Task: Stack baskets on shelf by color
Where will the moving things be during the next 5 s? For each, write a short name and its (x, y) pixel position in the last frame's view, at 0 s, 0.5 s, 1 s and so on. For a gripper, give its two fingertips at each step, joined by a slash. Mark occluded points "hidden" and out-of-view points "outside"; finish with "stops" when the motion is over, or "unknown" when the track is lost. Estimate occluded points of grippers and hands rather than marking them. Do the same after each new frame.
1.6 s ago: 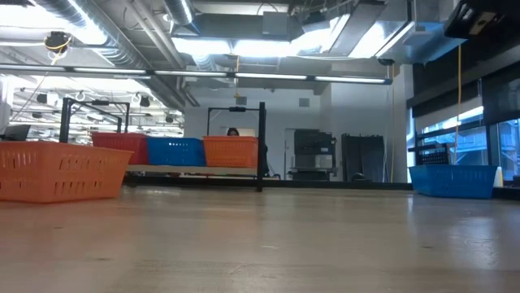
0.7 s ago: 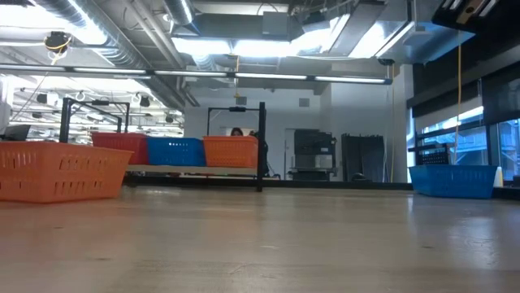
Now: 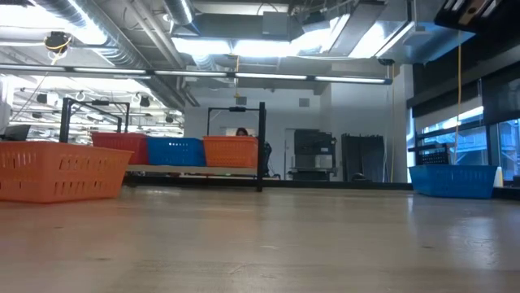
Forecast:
blue plastic basket: hidden hidden hidden (151, 37) (183, 87) (185, 115) (184, 120) (188, 123) (181, 136) (179, 146) (179, 148)
left gripper: outside outside outside (123, 31)/(128, 30) (160, 82)/(164, 81) (164, 111)/(168, 110) (164, 115)/(168, 114) (168, 120)/(172, 119) (165, 124)/(172, 123) (174, 108)/(181, 105) (137, 75)/(142, 74)
right gripper: outside outside outside (360, 37)/(361, 50) (338, 40)/(341, 48) (336, 42)/(339, 49) (336, 42)/(340, 49) (336, 42)/(340, 49) (336, 42)/(340, 49) (338, 34)/(342, 40) outside

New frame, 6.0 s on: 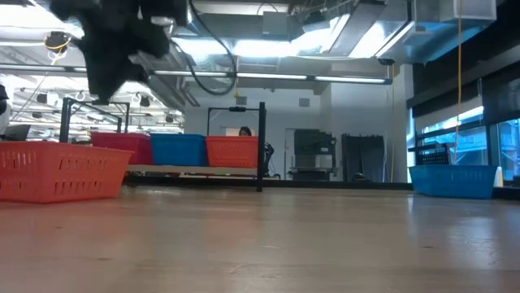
orange plastic basket: (57, 172) (58, 165) (59, 158) (50, 172) (52, 172) (58, 172) (68, 173) (184, 92) (212, 94) (224, 102) (225, 114)
left gripper: (101, 103)/(106, 102) (95, 129)/(105, 129) (89, 156)/(104, 156) (92, 159)/(101, 159) (75, 169)/(88, 168) (93, 173)/(100, 172) (100, 169)/(106, 168) (171, 90)/(175, 90) (194, 96)/(198, 94) (204, 105)/(208, 103) (206, 116)/(210, 114)

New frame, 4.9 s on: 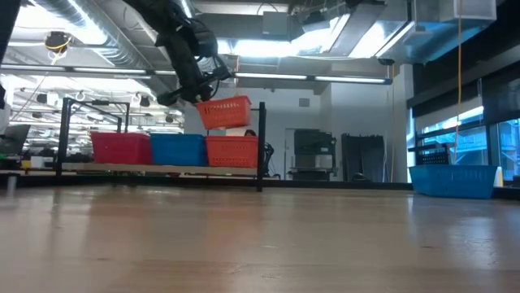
orange plastic basket: (224, 113) (227, 119) (230, 123) (232, 127) (232, 135) (233, 143) (233, 147) stops
left gripper: (206, 115)/(210, 113) (208, 121)/(212, 119) (210, 126)/(215, 123) (210, 126)/(218, 120) (211, 105)/(218, 99) (213, 84)/(219, 79) (214, 71)/(219, 67) outside outside outside outside
right gripper: outside outside outside outside outside outside (397, 43)/(408, 43) (406, 111)/(424, 113) (422, 144)/(436, 145) (440, 169)/(447, 167) (438, 180)/(447, 174)

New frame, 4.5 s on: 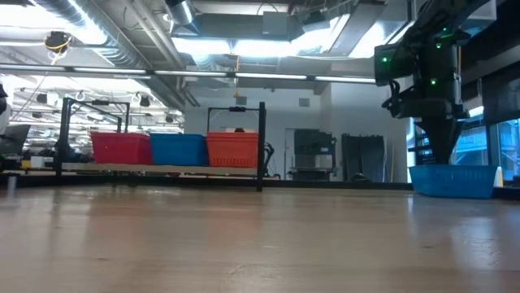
blue plastic basket: (453, 181) (452, 181) (440, 167) (384, 97) (336, 44) (328, 44) stops
right gripper: (440, 169)/(447, 167) (438, 180)/(447, 174) (421, 173)/(425, 169) (385, 102)/(389, 100) (370, 48)/(374, 53) (362, 46)/(364, 53) (363, 46)/(365, 53) (362, 45)/(364, 52) (360, 45)/(363, 51) stops

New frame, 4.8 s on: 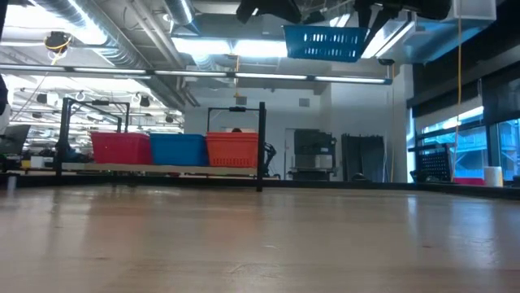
blue plastic basket: (325, 43) (325, 43) (325, 43) (324, 44) (323, 46) (319, 47) (318, 48) (320, 49) (308, 53) (270, 34) (201, 55)
left gripper: (294, 24)/(301, 20) (294, 25)/(301, 21) (294, 27)/(301, 23) (293, 37)/(302, 33) (291, 50)/(303, 45) (291, 49)/(298, 45) (292, 50)/(298, 46) (292, 50)/(299, 46) (283, 59)/(288, 56) (254, 38)/(259, 36) (206, 47)/(211, 47)
right gripper: (358, 45)/(360, 51) (358, 45)/(360, 51) (358, 45)/(360, 51) (358, 45)/(360, 52) (357, 46)/(359, 53) (353, 50)/(355, 56) (352, 49)/(355, 59) (348, 47)/(356, 60) (335, 24)/(346, 34) outside outside

